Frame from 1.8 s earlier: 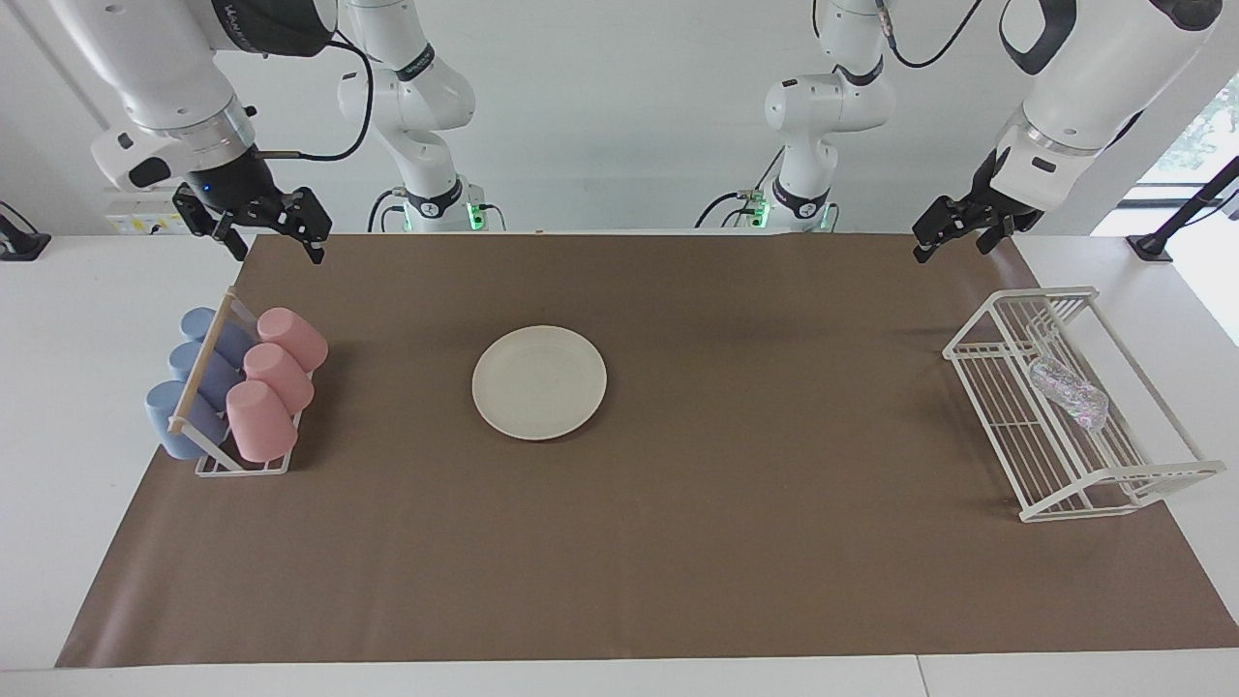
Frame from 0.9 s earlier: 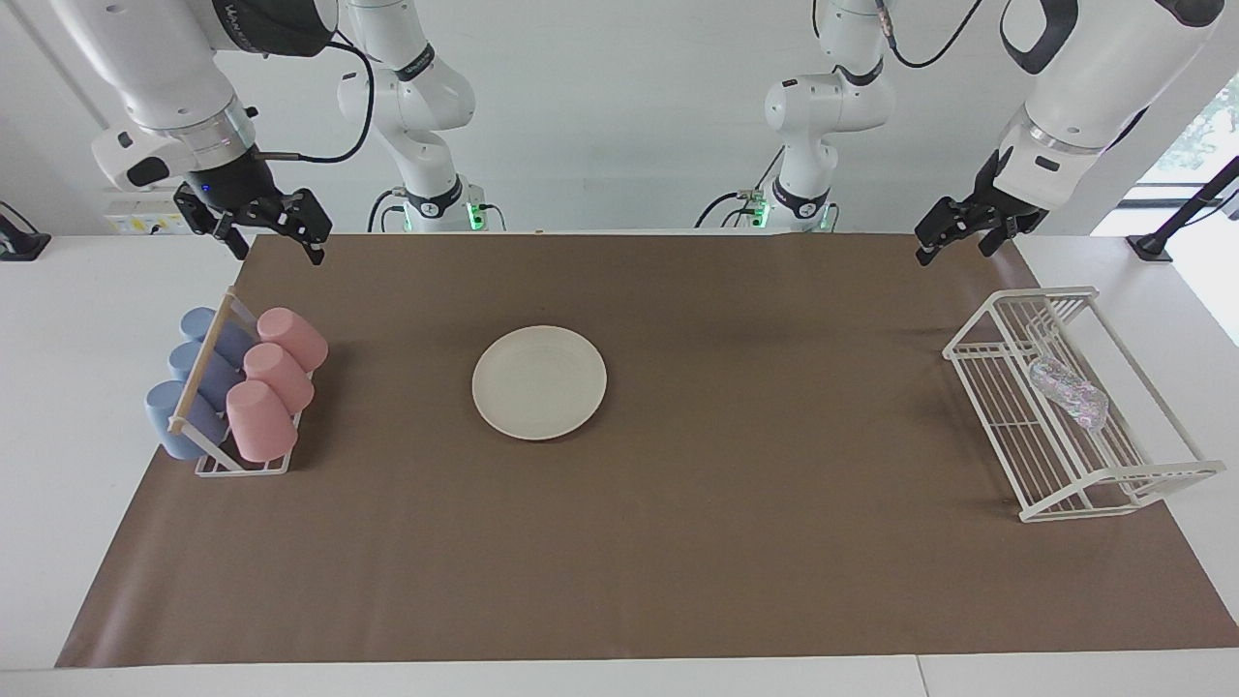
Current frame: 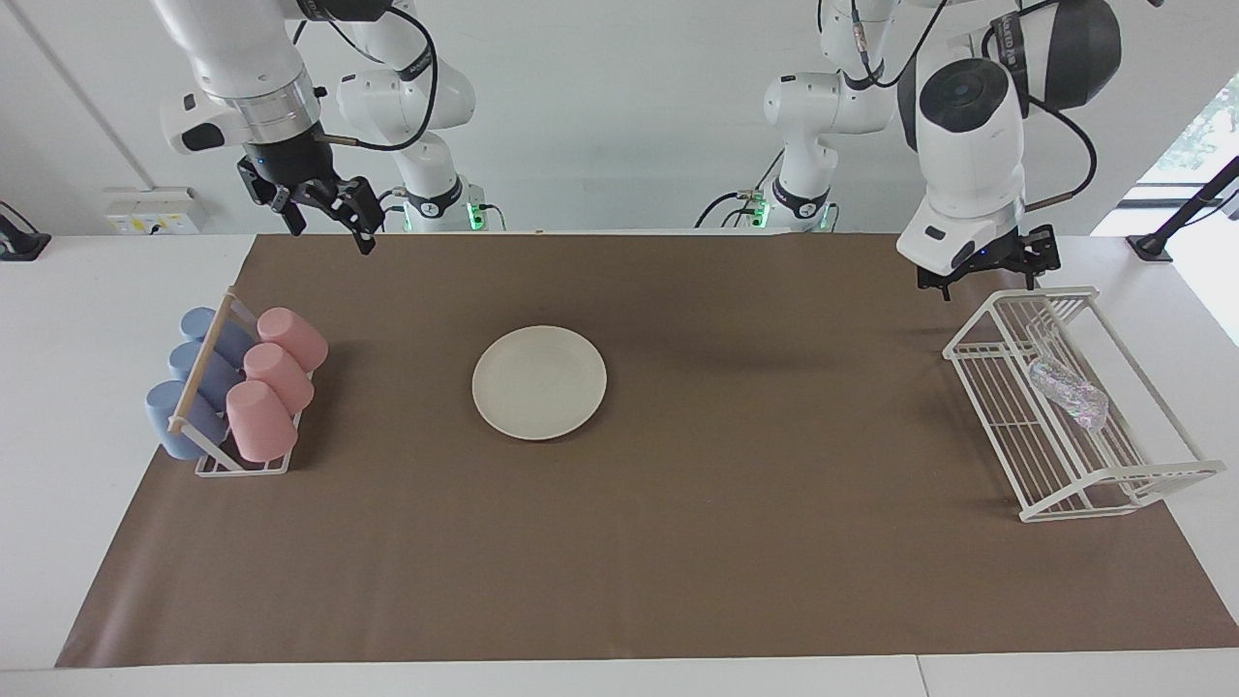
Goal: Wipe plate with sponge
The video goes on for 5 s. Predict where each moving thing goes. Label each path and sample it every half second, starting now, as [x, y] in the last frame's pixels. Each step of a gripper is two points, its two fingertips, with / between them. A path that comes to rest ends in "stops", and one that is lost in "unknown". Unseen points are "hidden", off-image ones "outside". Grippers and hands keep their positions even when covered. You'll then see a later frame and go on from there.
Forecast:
silvery mesh sponge: [1069, 393] [1069, 393] [1069, 393] [1069, 393] [1069, 393] [1069, 393] [1069, 393] [1069, 393] [1073, 395] [1080, 397] [1023, 377]
robot's left gripper: [953, 294]/[1030, 283] [1008, 339]/[1084, 328] [1026, 382]/[1093, 359] [1035, 404]/[1096, 372] [1016, 417]/[1077, 386] [1015, 393]/[1075, 363] [1012, 387]/[1068, 359] [1032, 382]/[1068, 364] [1051, 380]/[1058, 376] [1060, 380]/[1062, 378] [1028, 346]/[1032, 345]
robot's right gripper: [303, 232]/[367, 249] [361, 223]/[418, 250] [422, 220]/[464, 258] [478, 211]/[510, 253] [497, 207]/[528, 250] [511, 208]/[540, 250] [514, 202]/[544, 245] [518, 204]/[545, 247] [521, 205]/[547, 248] [541, 205]/[559, 249] [578, 205]/[591, 251]

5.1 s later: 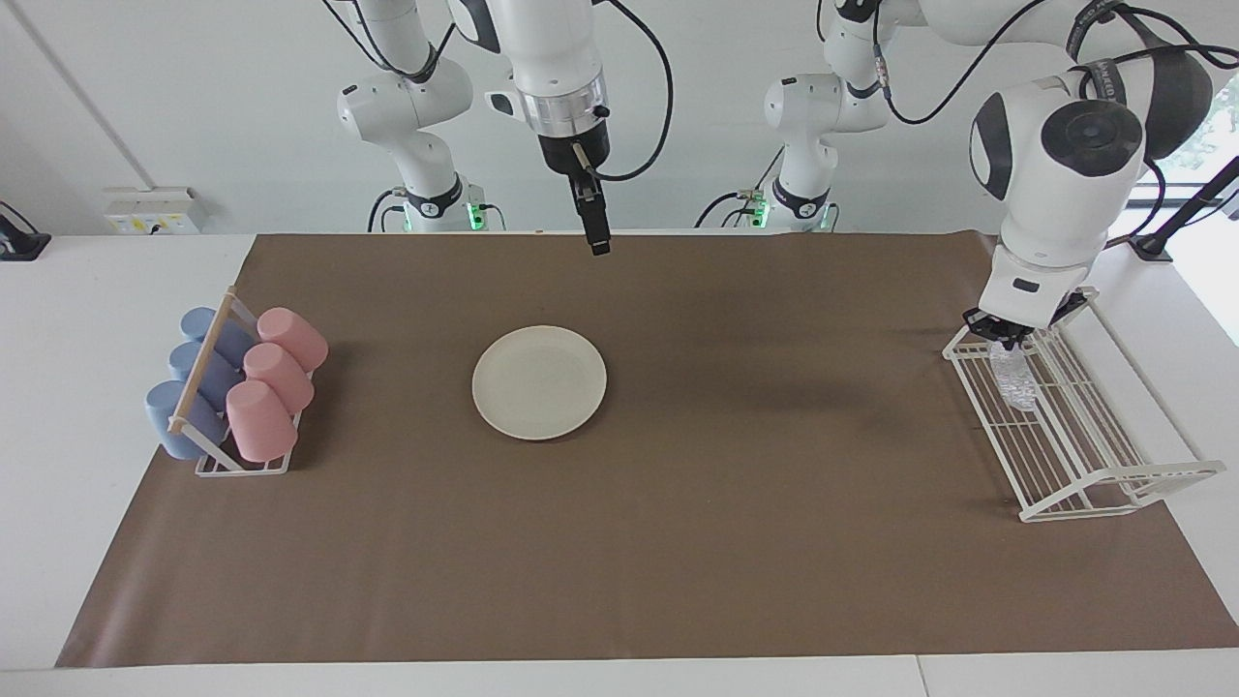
silvery mesh sponge: [1014, 374] [900, 356] [819, 334] [761, 307] [722, 294] [708, 287] [707, 282] [707, 281] [710, 279] [712, 277] [702, 285]
robot's left gripper: [1014, 343]/[1017, 342] [909, 332]/[911, 332] [840, 313]/[841, 314] [786, 289]/[786, 290] [756, 288]/[756, 289] [739, 277]/[739, 278] [740, 276]/[740, 278] [740, 276]/[740, 277] [740, 274]/[740, 275] [740, 274]/[740, 275] [742, 258]/[744, 275]
robot's right gripper: [588, 206]/[600, 252] [642, 239]/[656, 285] [667, 243]/[684, 286] [694, 269]/[711, 309] [700, 271]/[723, 308] [700, 277]/[721, 312] [699, 282]/[718, 311] [690, 266]/[711, 295] [686, 274]/[706, 300] [698, 288]/[701, 292] [689, 295]/[691, 298]

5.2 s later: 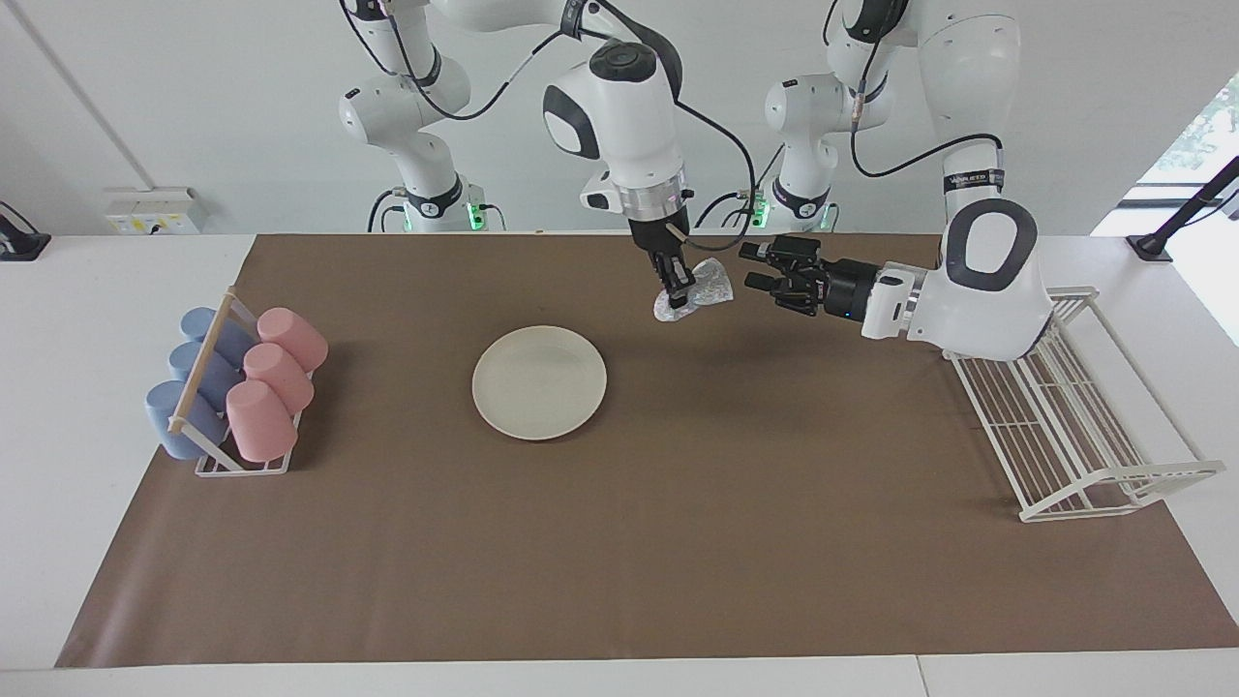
silvery mesh sponge: [695, 290] [612, 332] [586, 352] [566, 360] [521, 378] [571, 367] [532, 384] [526, 389] [570, 369] [596, 356] [662, 321]
robot's left gripper: [745, 250]/[749, 279] [753, 264]/[765, 299] [769, 290]/[792, 322] [800, 314]/[836, 339] [841, 335]/[888, 355] [866, 363]/[911, 365] [866, 365]/[911, 366] [866, 365]/[911, 367] [865, 366]/[910, 368] [865, 366]/[910, 368] [825, 340]/[853, 352]
robot's right gripper: [669, 307]/[671, 310] [580, 355]/[582, 358] [568, 364]/[570, 367] [537, 379]/[539, 382] [504, 392]/[507, 395] [571, 377]/[573, 379] [527, 398]/[530, 400] [506, 403]/[509, 405] [568, 377]/[570, 380] [578, 370]/[580, 374] [651, 323]/[652, 327]

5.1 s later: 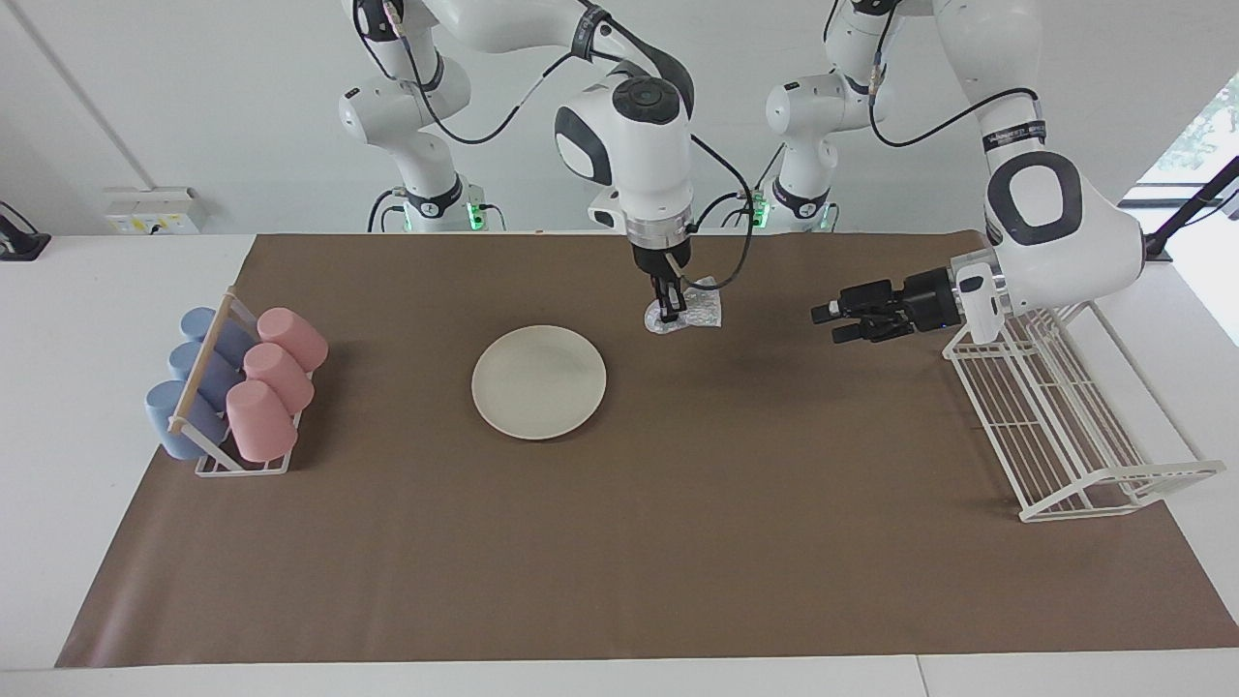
silvery mesh sponge: [687, 308] [691, 306] [693, 306] [693, 307] [693, 308] [697, 312] [716, 324] [746, 335] [768, 335] [822, 325] [913, 310]
robot's left gripper: [817, 322]/[837, 340] [781, 279]/[788, 314] [720, 273]/[732, 309] [700, 286]/[707, 305] [702, 295]/[703, 298] [705, 297]/[706, 299] [724, 307]/[726, 309] [745, 313]/[748, 314] [768, 315]/[772, 315] [839, 294]/[843, 292] [918, 297]/[921, 295]
robot's right gripper: [667, 317]/[668, 321] [674, 314]/[676, 318] [677, 313]/[678, 317] [676, 315]/[677, 319] [675, 316]/[676, 319] [649, 296]/[666, 328] [543, 276]/[593, 302] [404, 252]/[469, 263] [337, 254]/[404, 258] [318, 280]/[384, 277] [312, 273]/[378, 272]

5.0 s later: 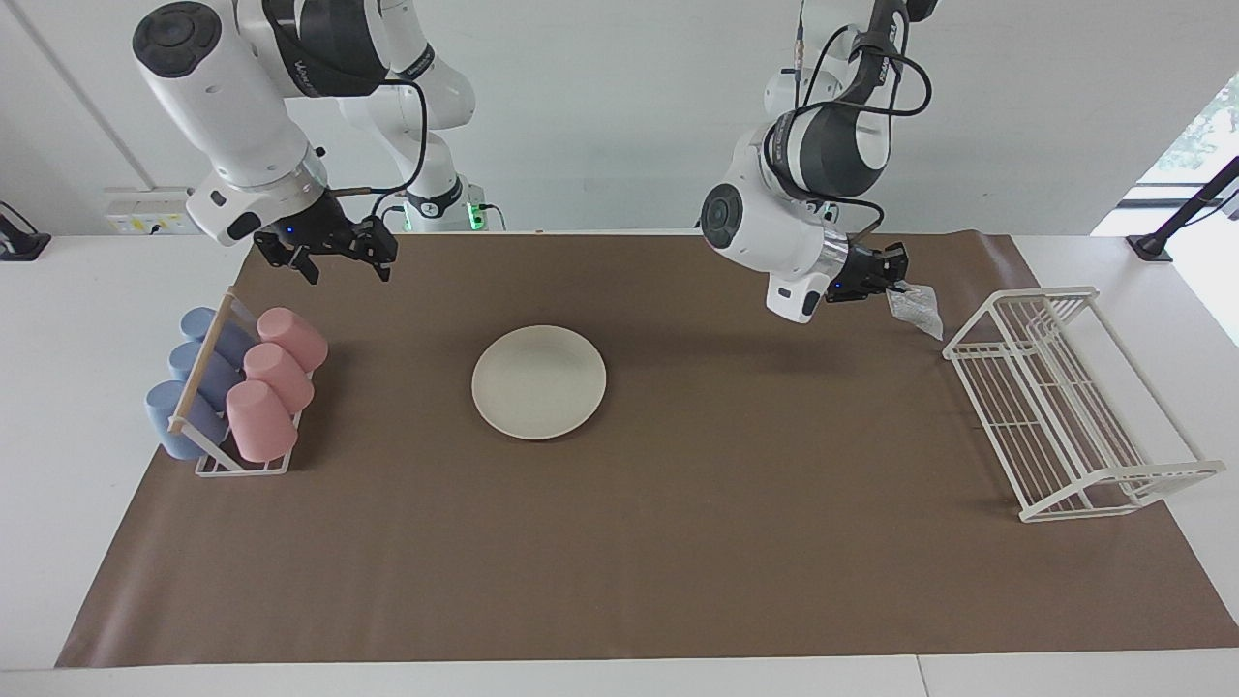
silvery mesh sponge: [914, 310] [1013, 345] [1041, 366] [1070, 391] [1063, 389] stops
robot's left gripper: [918, 297]/[921, 295] [1012, 337]/[1015, 335] [1051, 370]/[1055, 369] [1052, 372]/[1056, 371] [1043, 374]/[1047, 372] [1020, 383]/[1068, 362] [999, 387]/[1062, 357] [961, 359]/[1025, 329] [963, 282]/[1024, 264] [932, 270]/[993, 259] [902, 272]/[962, 264]
robot's right gripper: [312, 273]/[378, 272] [302, 272]/[369, 270] [275, 269]/[341, 269] [255, 274]/[323, 274] stops

